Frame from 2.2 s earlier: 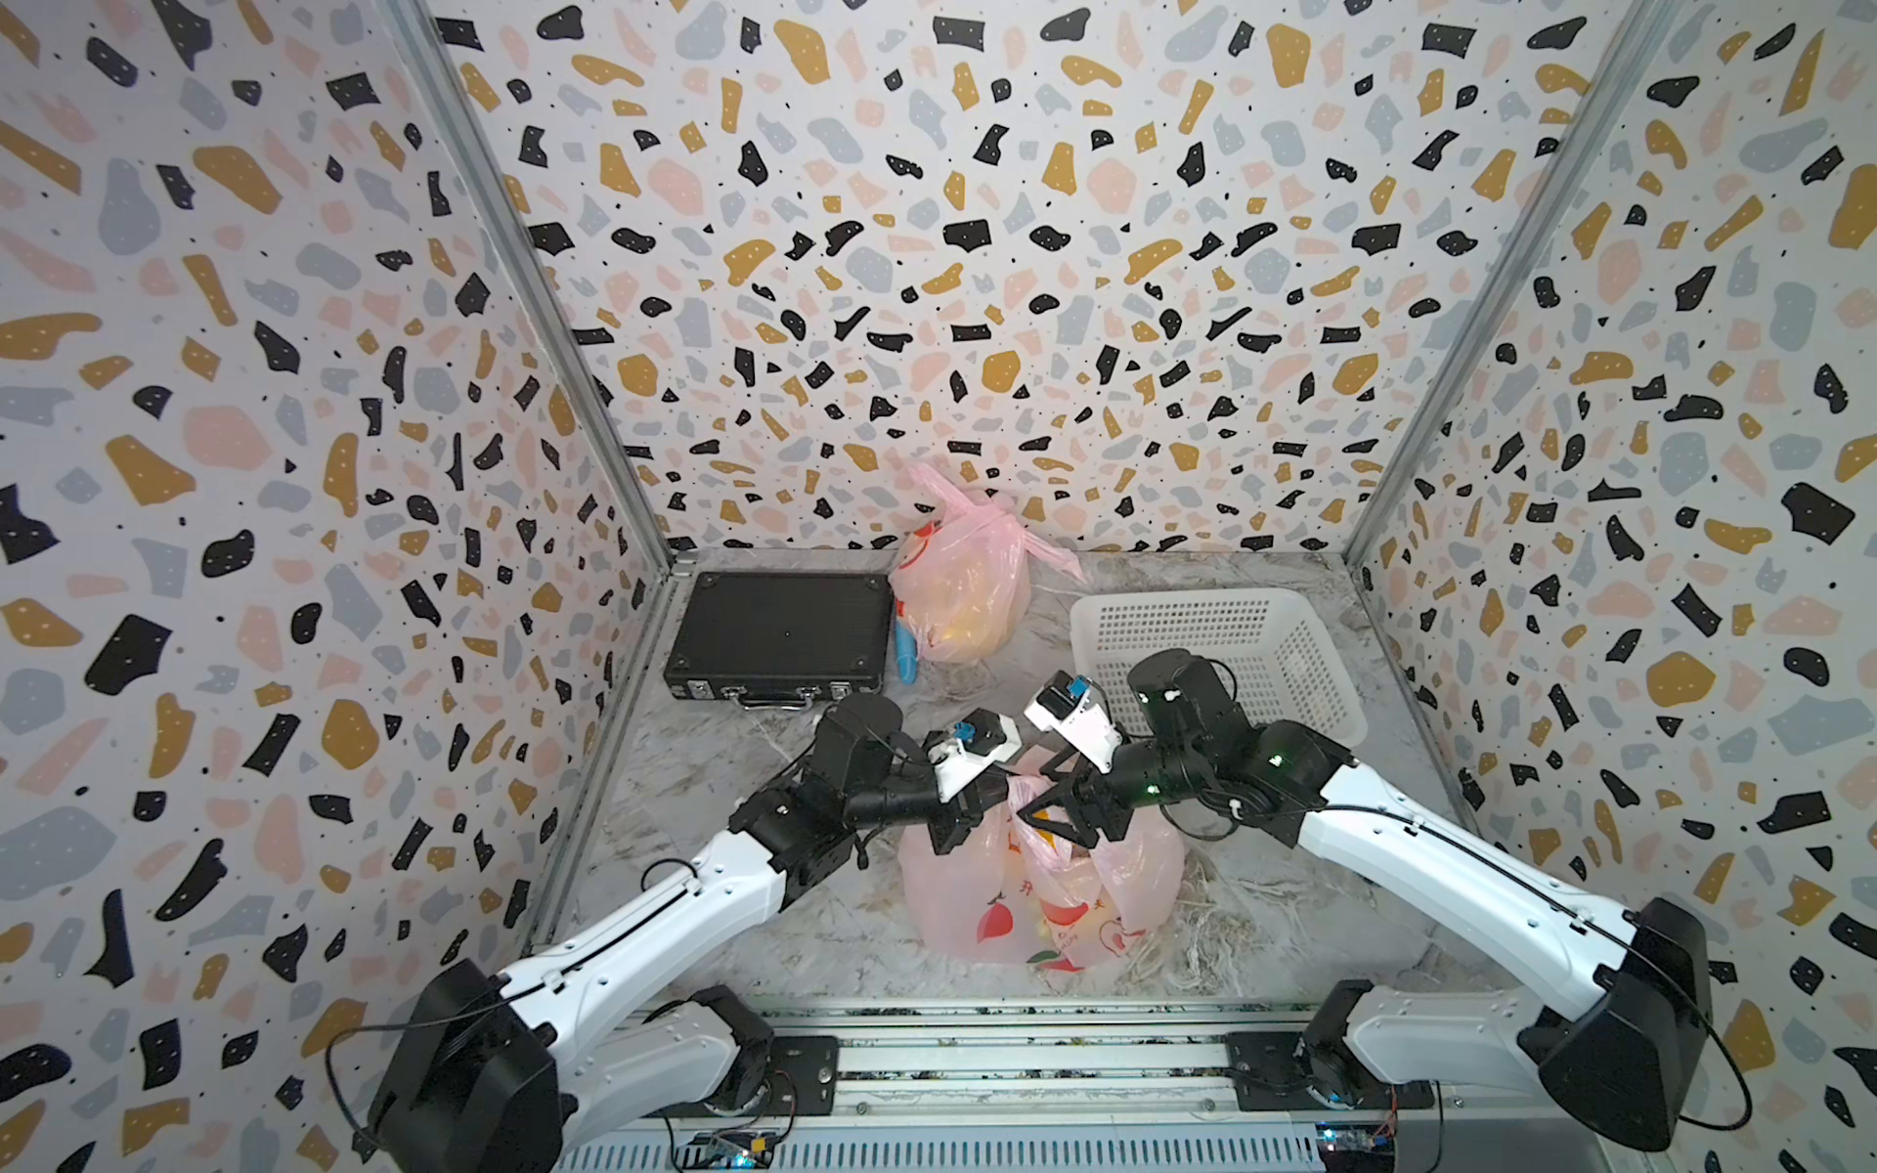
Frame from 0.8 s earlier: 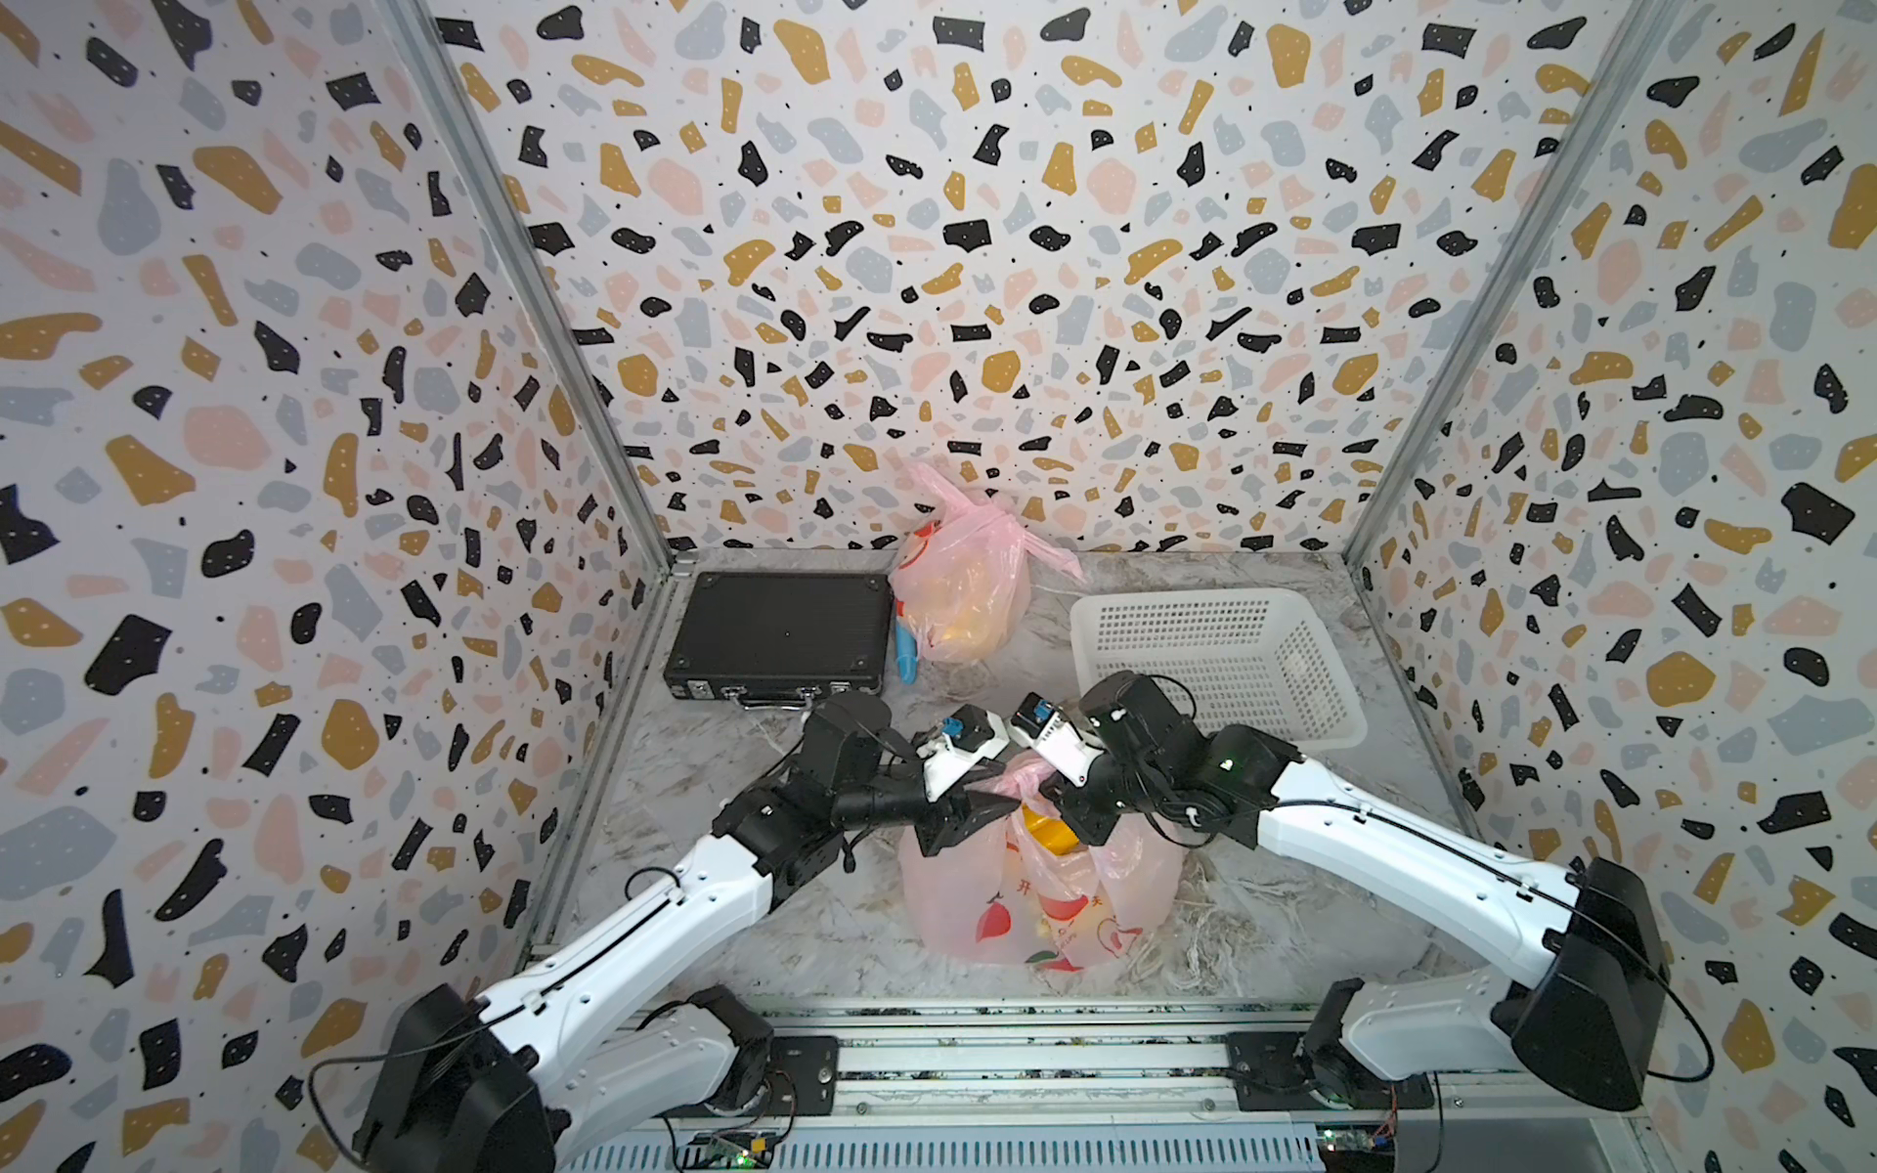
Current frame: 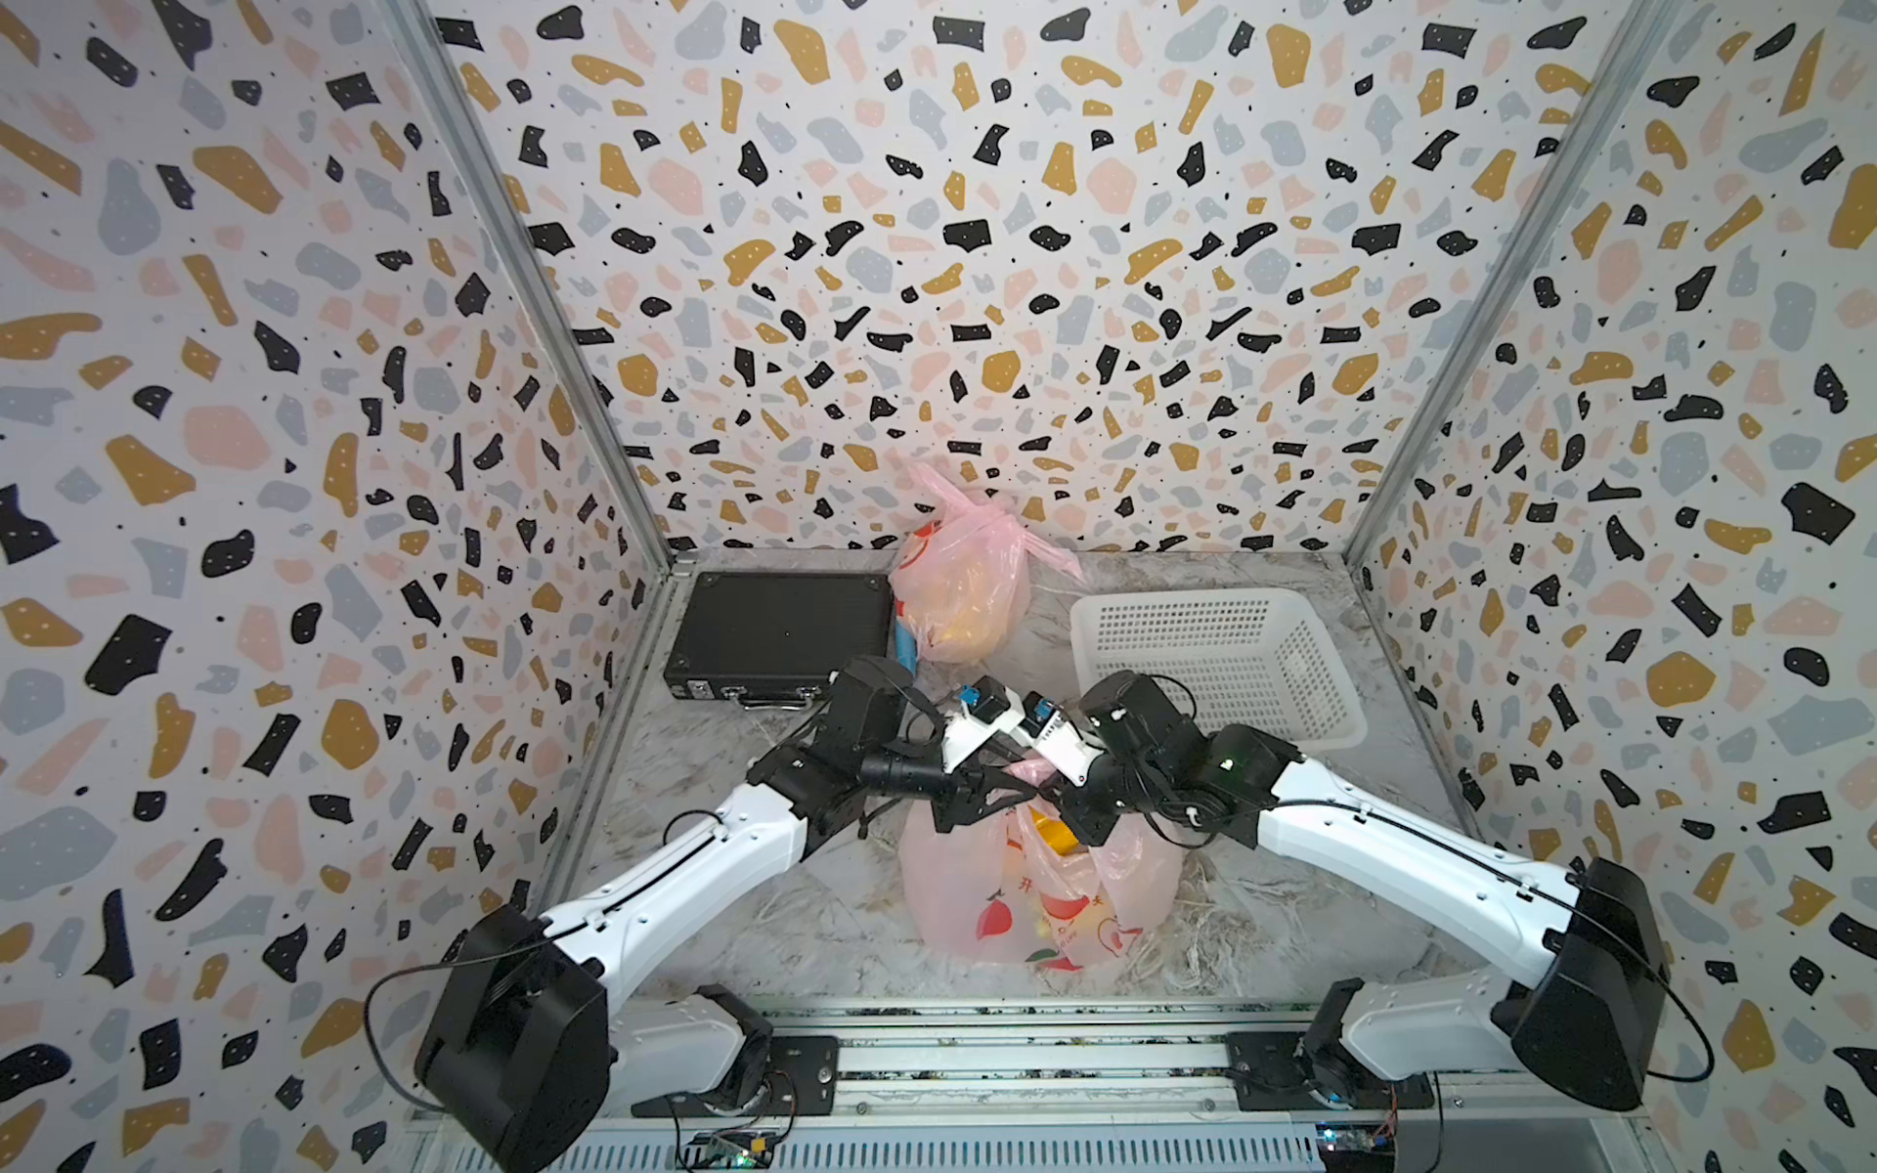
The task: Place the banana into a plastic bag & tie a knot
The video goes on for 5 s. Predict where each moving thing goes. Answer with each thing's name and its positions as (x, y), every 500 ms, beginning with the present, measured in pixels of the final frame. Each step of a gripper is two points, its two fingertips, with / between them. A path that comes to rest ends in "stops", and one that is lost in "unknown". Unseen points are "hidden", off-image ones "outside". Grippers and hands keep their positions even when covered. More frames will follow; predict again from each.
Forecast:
yellow banana: (1050, 839) (1049, 835) (1047, 830) (1047, 830) (1047, 830) (1047, 830) (1047, 825) (1047, 819) (1045, 810) (1041, 797) (1039, 795)
robot's left gripper: (1028, 770)/(1036, 795) (1028, 771)/(1029, 774) (1023, 763)/(1024, 766) (1024, 770)/(1025, 773) (1024, 771)/(1025, 774) (1024, 771)/(1025, 774) (1024, 770)/(1025, 773) (1020, 766)/(1023, 775) (947, 682)/(981, 723) (1004, 704)/(1022, 724) (1013, 727)/(1026, 750)
robot's right gripper: (1037, 793)/(1037, 793) (1023, 813)/(1066, 755) (1037, 809)/(1083, 744) (1032, 800)/(1071, 738) (1023, 804)/(1036, 777) (1028, 800)/(1047, 762) (1022, 807)/(1038, 772) (1016, 785)/(1016, 784) (1017, 742)/(1017, 742) (1016, 729)/(1016, 729) (1010, 722)/(1010, 721)

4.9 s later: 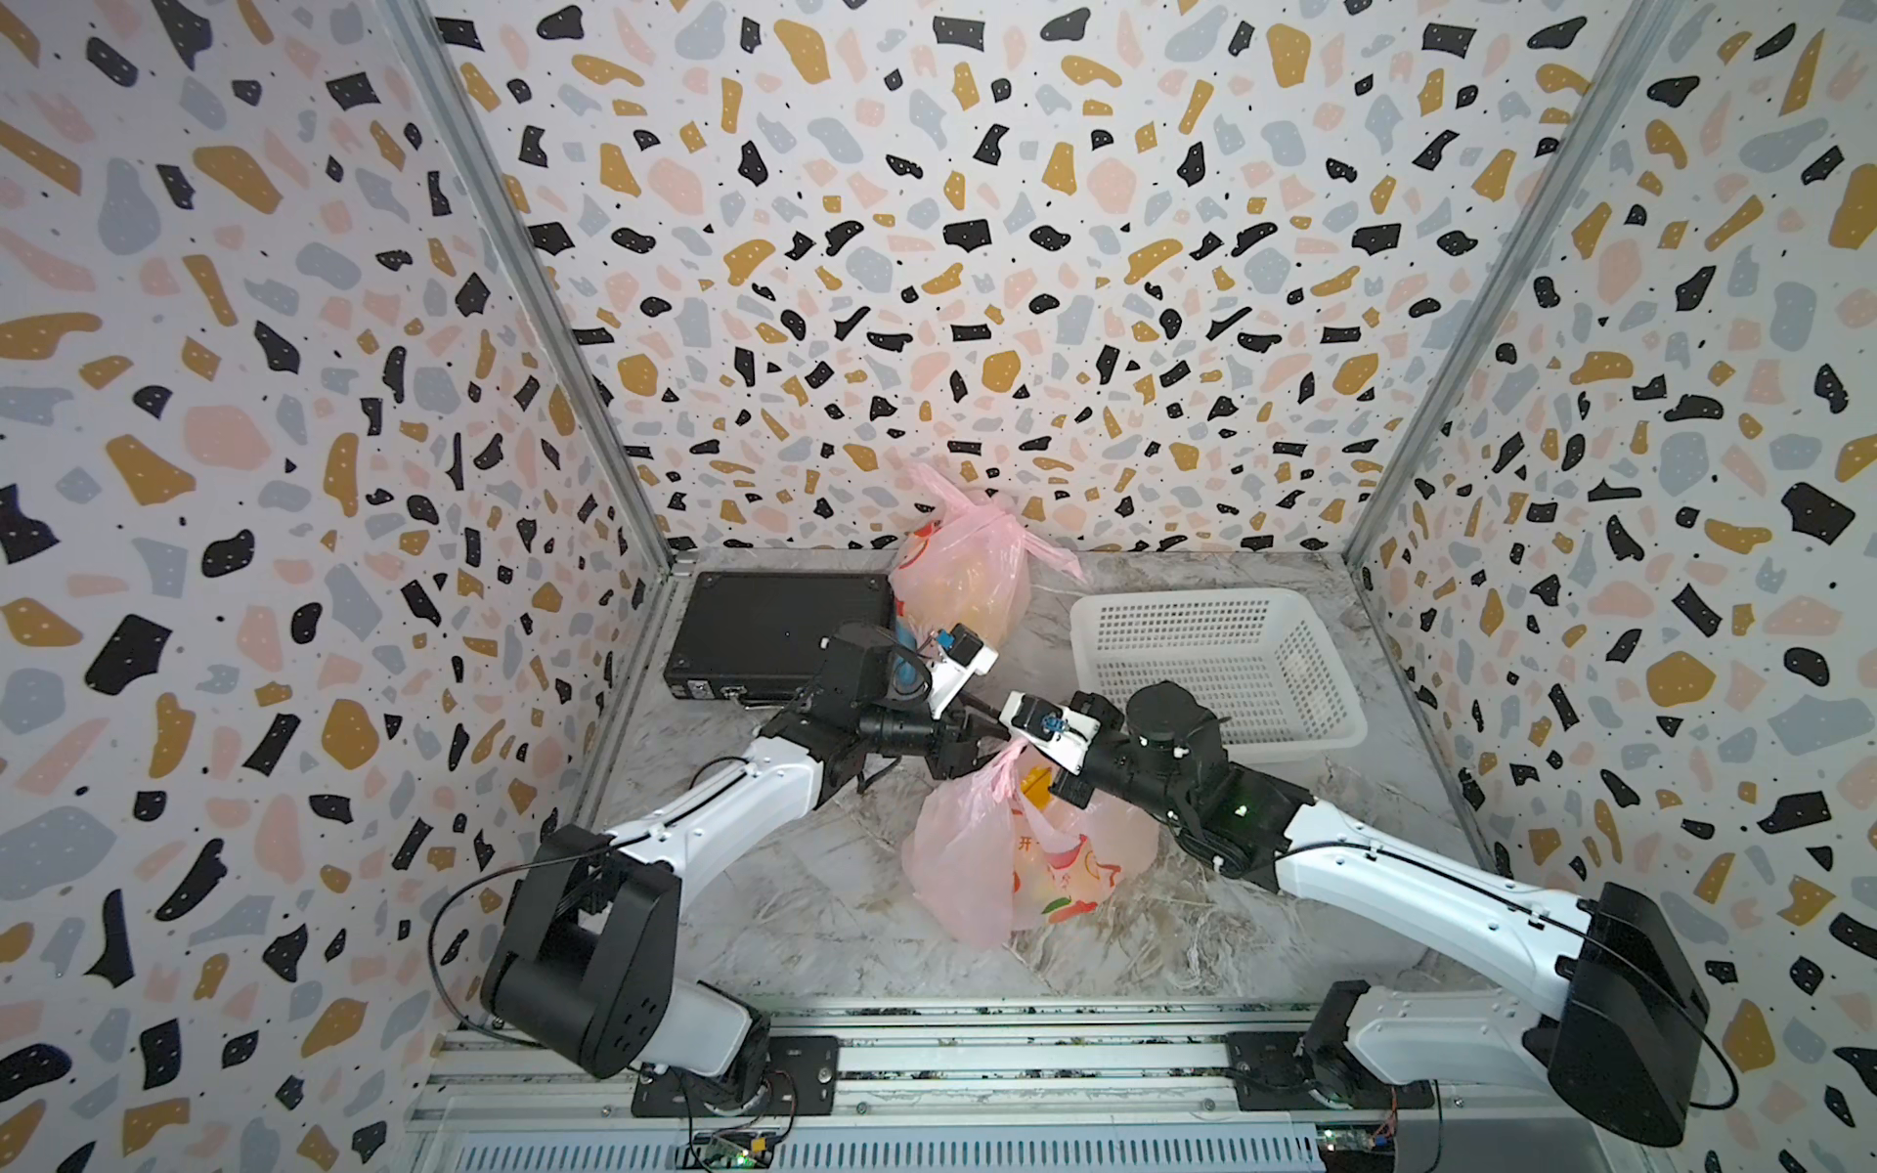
robot's left gripper: (1012, 725)/(1026, 748) (1013, 732)/(1025, 760) (1020, 742)/(1027, 760) (1020, 756)/(1023, 764) (1024, 759)/(1028, 768) (1025, 762)/(1026, 763) (1017, 741)/(1018, 743) (1009, 727)/(1010, 729) stops
robot's right gripper: (1010, 721)/(1010, 721) (1009, 724)/(1009, 724) (1003, 738)/(1004, 738) (1007, 742)/(1007, 742) (1003, 741)/(1003, 741) (1005, 742)/(1006, 741) (1030, 780)/(1050, 750) (1021, 824)/(1034, 803) (989, 813)/(1009, 796) (982, 804)/(1001, 790) (981, 797)/(995, 787)

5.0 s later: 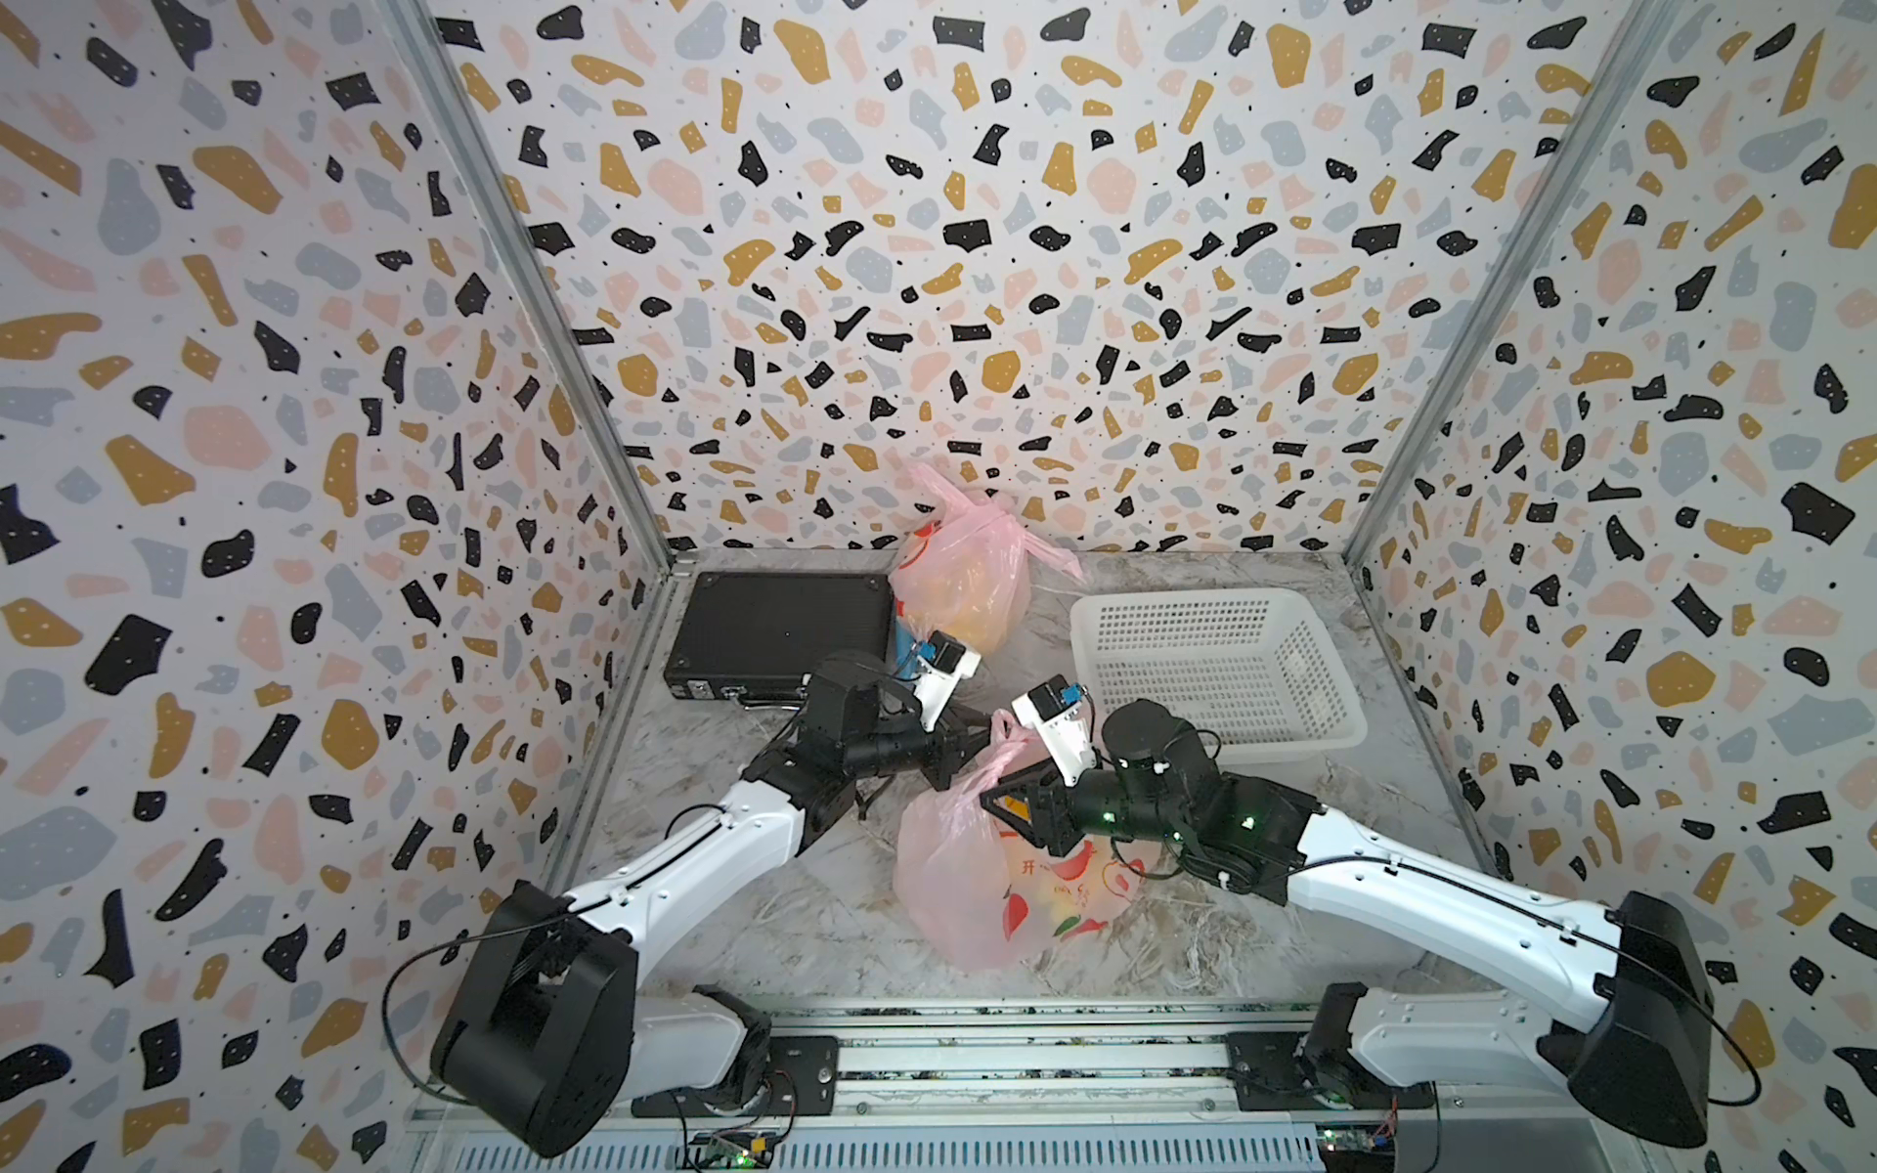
pink plastic bag with fruit print: (1015, 853) (1006, 839) (1003, 813) (1015, 818) (1016, 814) (1023, 796) (1029, 777) (1013, 775) stops
robot's left gripper: (1004, 727)/(1006, 729) (974, 697)/(975, 698) (924, 644)/(926, 645) (880, 578)/(882, 578) (876, 701)/(923, 691) (950, 713)/(954, 711) (917, 643)/(919, 643) (901, 627)/(903, 627) (862, 669)/(891, 655) (753, 685)/(826, 664) (712, 762)/(791, 740)
robot's right gripper: (980, 799)/(996, 788) (1009, 786)/(1009, 786) (1065, 831)/(1065, 831) (1098, 855)/(1098, 855) (1090, 850)/(1090, 850) (1092, 845)/(1092, 845) (1139, 788)/(1139, 788) (1124, 778)/(1124, 778) (1110, 808)/(1110, 808) (1117, 776)/(1188, 744) (1207, 699)/(1287, 699)

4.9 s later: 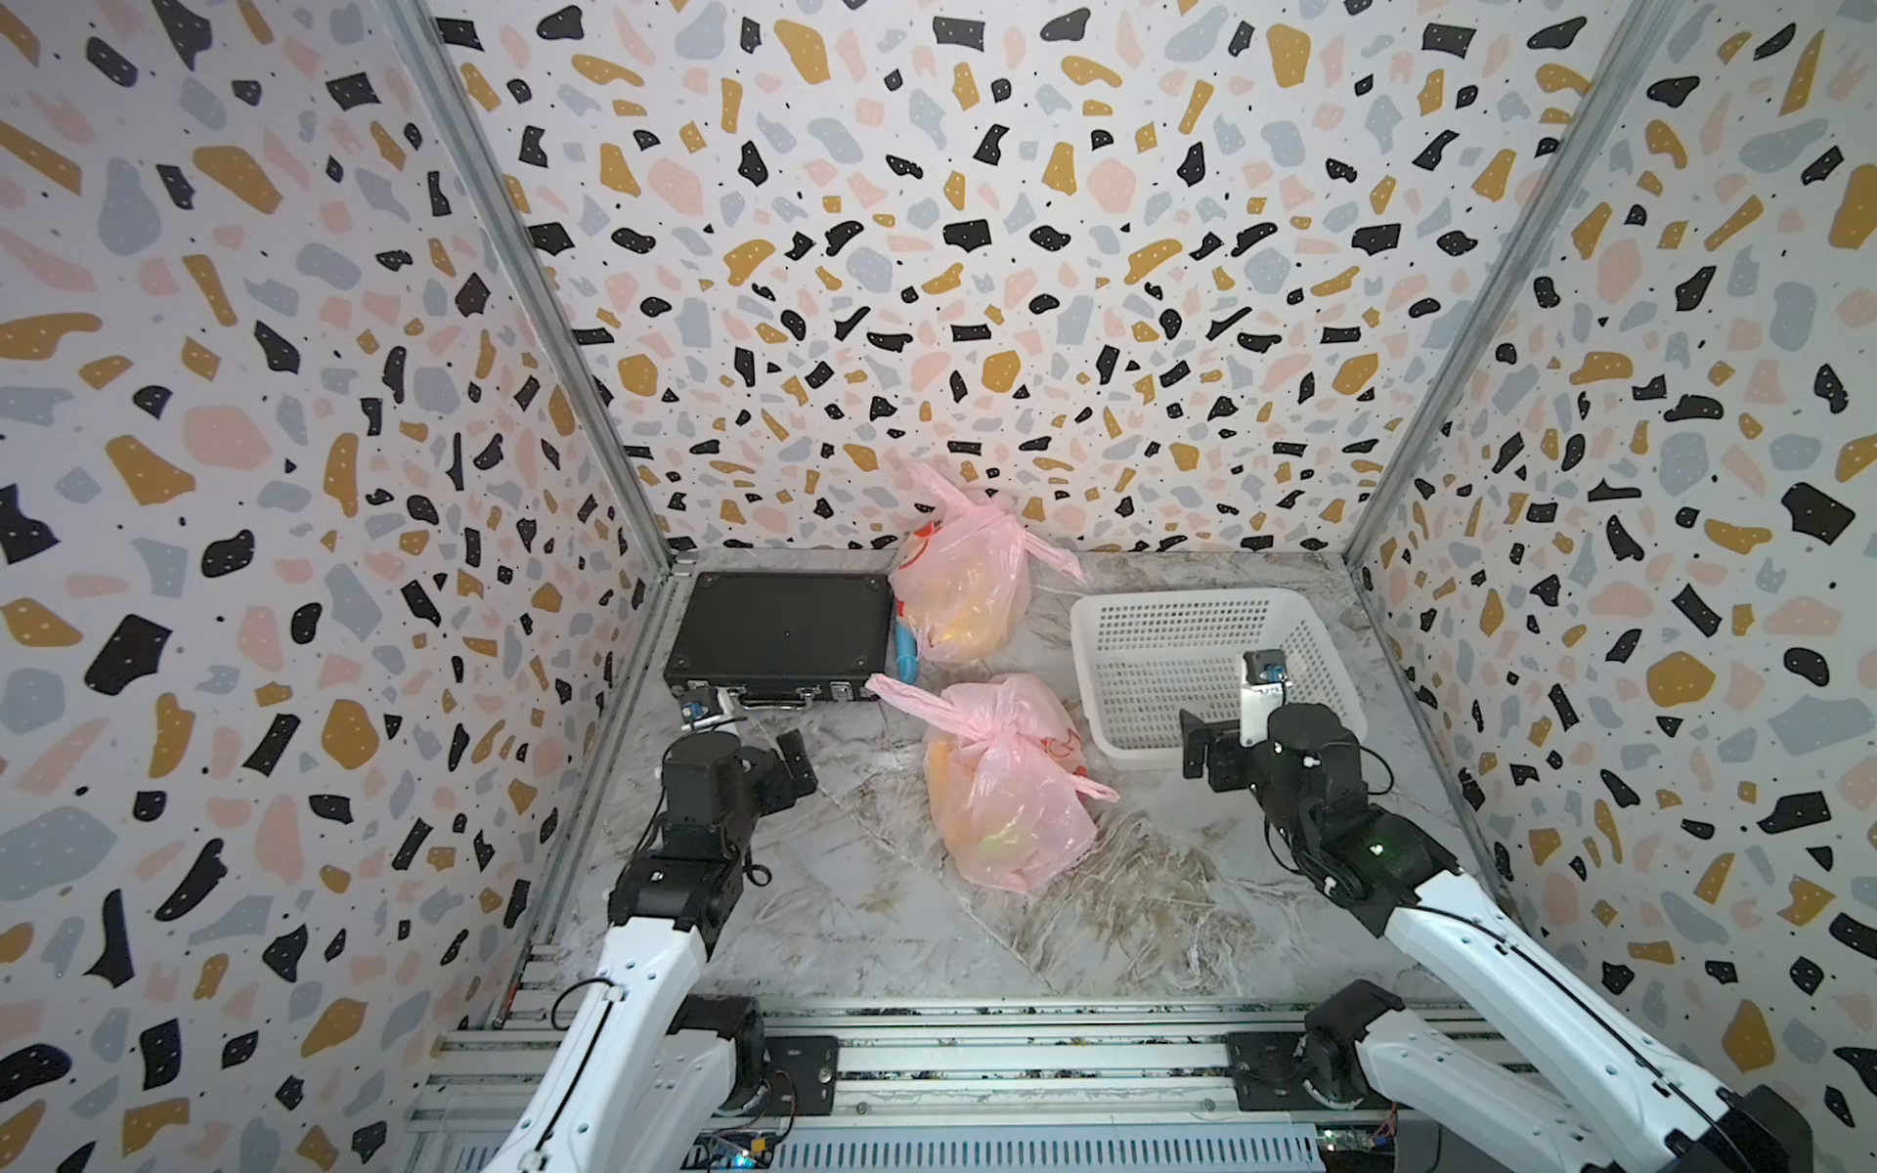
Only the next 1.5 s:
robot's right gripper: (1183, 710)/(1263, 703) (1257, 708)/(1333, 725) (1276, 685)/(1349, 707) (1273, 675)/(1346, 694)

